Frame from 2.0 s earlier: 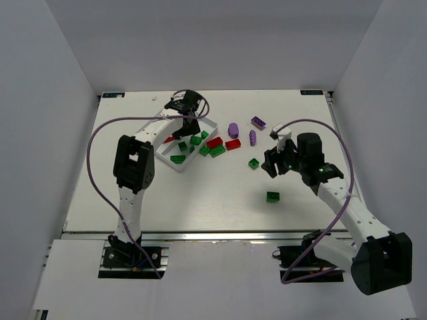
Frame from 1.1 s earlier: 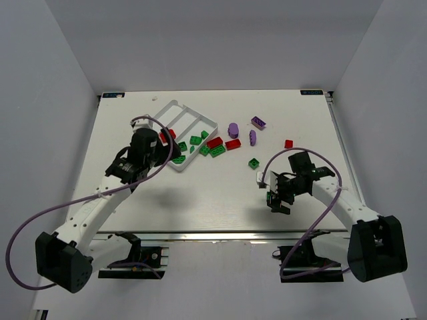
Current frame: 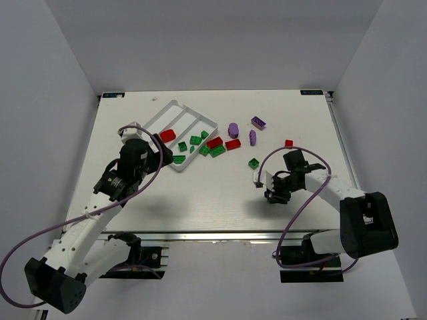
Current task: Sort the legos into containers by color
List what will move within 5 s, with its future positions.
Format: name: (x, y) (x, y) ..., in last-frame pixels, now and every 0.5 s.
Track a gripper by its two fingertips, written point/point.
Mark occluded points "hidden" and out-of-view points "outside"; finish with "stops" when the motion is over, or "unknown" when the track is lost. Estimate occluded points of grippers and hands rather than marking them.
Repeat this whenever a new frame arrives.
green square brick: (273, 197) hidden hidden (194, 138) stops
purple rectangular brick: (258, 123) hidden hidden (258, 123) (258, 123) (258, 123) (258, 123) (258, 123) (258, 123) hidden (246, 115)
robot's left gripper: (150, 160)/(170, 151) (145, 160)/(164, 150) (143, 166)/(161, 155) (143, 168)/(161, 156) (143, 167)/(162, 156) (150, 166)/(168, 155) (150, 166)/(169, 156) (151, 167)/(170, 156) (154, 167)/(172, 156) (167, 154)/(183, 144) (191, 142)/(202, 133)
robot's right gripper: (270, 202)/(269, 194) (225, 160)/(226, 153) (194, 134)/(199, 130) (188, 137)/(196, 130) (195, 136)/(206, 122) (239, 120)/(253, 112) (249, 126)/(264, 120) (252, 125)/(266, 120) (256, 125)/(263, 122) (252, 122)/(257, 120) (243, 132)/(246, 126)

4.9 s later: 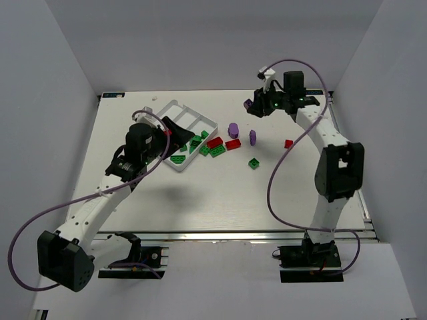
purple rectangular brick: (250, 105) (233, 149) (220, 156) hidden hidden hidden (169, 138) (151, 123) (154, 128) stops
robot's left gripper: (180, 144)/(193, 134) (201, 147)/(209, 139) (205, 154)/(212, 146) (207, 158)/(213, 152) (211, 155)/(214, 153) (204, 155)/(207, 153) (160, 136)/(164, 133) (147, 122)/(151, 120) (143, 127)/(154, 120) (139, 126)/(156, 115) (148, 140)/(163, 129)
robot's right gripper: (248, 111)/(252, 107) (232, 156)/(234, 149) (217, 163)/(218, 156) (209, 160)/(210, 152) (209, 159)/(210, 151) (211, 167)/(214, 147) (232, 156)/(232, 156) (233, 162)/(239, 150) (236, 137)/(249, 130) (246, 134)/(258, 132) (251, 140)/(258, 138)

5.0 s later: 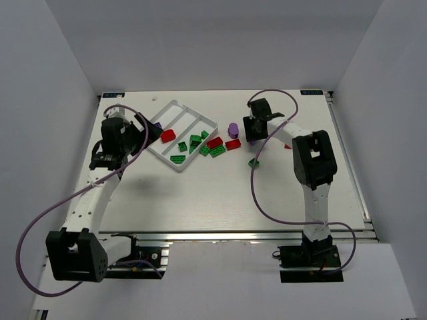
purple curved brick: (253, 137) (250, 136) (226, 129) (207, 144) (196, 152) (195, 153) (196, 155) (192, 149) (172, 132) (162, 115) (166, 118)
robot's left gripper: (146, 141)/(161, 130) (149, 142)/(163, 131) (170, 139)/(179, 129) (187, 146)/(194, 137) (193, 150)/(200, 143) (195, 151)/(198, 148) (194, 151)/(199, 148) (187, 150)/(193, 146) (161, 126)/(168, 123) (155, 111)/(161, 107) (154, 117)/(167, 105)
robot's right gripper: (249, 140)/(259, 138) (248, 137)/(253, 136) (223, 132)/(224, 127) (205, 152)/(204, 146) (196, 158)/(195, 153) (195, 157)/(195, 151) (197, 162)/(197, 145) (204, 162)/(207, 142) (222, 155)/(230, 136) (227, 155)/(236, 136) (235, 145)/(246, 132)

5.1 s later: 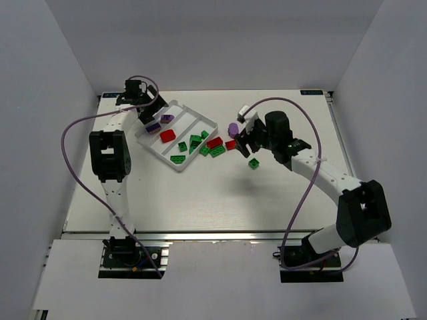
purple oval brick: (233, 130) (233, 130) (233, 130) hidden (225, 136) (214, 150) (210, 155) (188, 139) (161, 119) (158, 121) (163, 123)
robot's left gripper: (154, 117)/(167, 105) (140, 114)/(154, 102) (135, 137)/(149, 123) (157, 143)/(165, 129) (186, 150)/(195, 138) (198, 152)/(208, 143) (205, 154)/(209, 150) (189, 136)/(194, 132) (152, 118)/(158, 113) (150, 119)/(160, 111) (145, 117)/(161, 106)
robot's right gripper: (235, 145)/(246, 132) (225, 132)/(241, 126) (229, 135)/(243, 131) (232, 136)/(240, 133) (221, 144)/(224, 135) (212, 162)/(212, 153) (212, 162)/(211, 153) (216, 162)/(220, 143) (224, 150)/(225, 148) (231, 150)/(242, 134) (236, 149)/(247, 134)

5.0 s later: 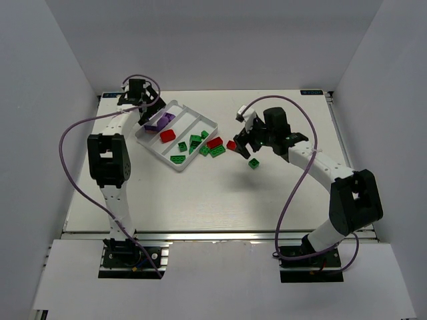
red rectangular brick: (234, 147) (234, 147) (234, 147) (233, 146) (221, 138) (203, 127) (186, 116) (182, 123) stops
robot's left gripper: (148, 119)/(163, 107) (125, 126)/(143, 114) (126, 154)/(144, 142) (128, 158)/(145, 146) (128, 157)/(146, 145) (129, 161)/(146, 148) (133, 164)/(149, 152) (136, 161)/(152, 150) (145, 157)/(154, 150) (146, 157)/(156, 149) (147, 158)/(157, 150)
robot's right gripper: (235, 149)/(247, 134) (235, 145)/(243, 135) (233, 150)/(239, 138) (233, 150)/(236, 145) (214, 132)/(216, 126) (181, 119)/(185, 114) (182, 119)/(187, 114) (186, 120)/(189, 116) (210, 125)/(216, 117) (225, 138)/(226, 130) (224, 147)/(222, 136)

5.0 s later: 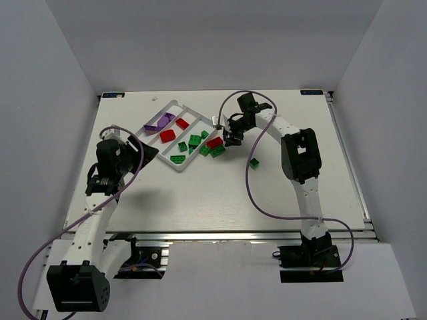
red rectangular brick: (214, 143) (214, 143) (213, 143) (213, 151) (210, 163) (189, 136) (175, 117) (173, 119) (175, 126) (175, 129) (175, 129)
long green brick: (218, 151) (217, 151) (215, 154) (213, 161) (209, 175) (208, 181) stops
robot's left gripper: (147, 158)/(157, 150) (148, 159)/(158, 151) (148, 160)/(158, 152) (148, 160)/(158, 152) (147, 159)/(157, 151) (139, 160)/(151, 151) (136, 163)/(148, 154) (138, 166)/(149, 157) (140, 165)/(151, 156) (173, 160)/(174, 159) (197, 161)/(212, 161)
robot's right gripper: (225, 146)/(223, 135) (223, 145)/(221, 133) (217, 147)/(214, 137) (217, 153)/(214, 146) (213, 172)/(209, 165) (189, 138)/(191, 130) (172, 119)/(177, 114) (174, 116)/(179, 112) (174, 124)/(183, 116) (226, 90)/(226, 90) (283, 139)/(298, 135)

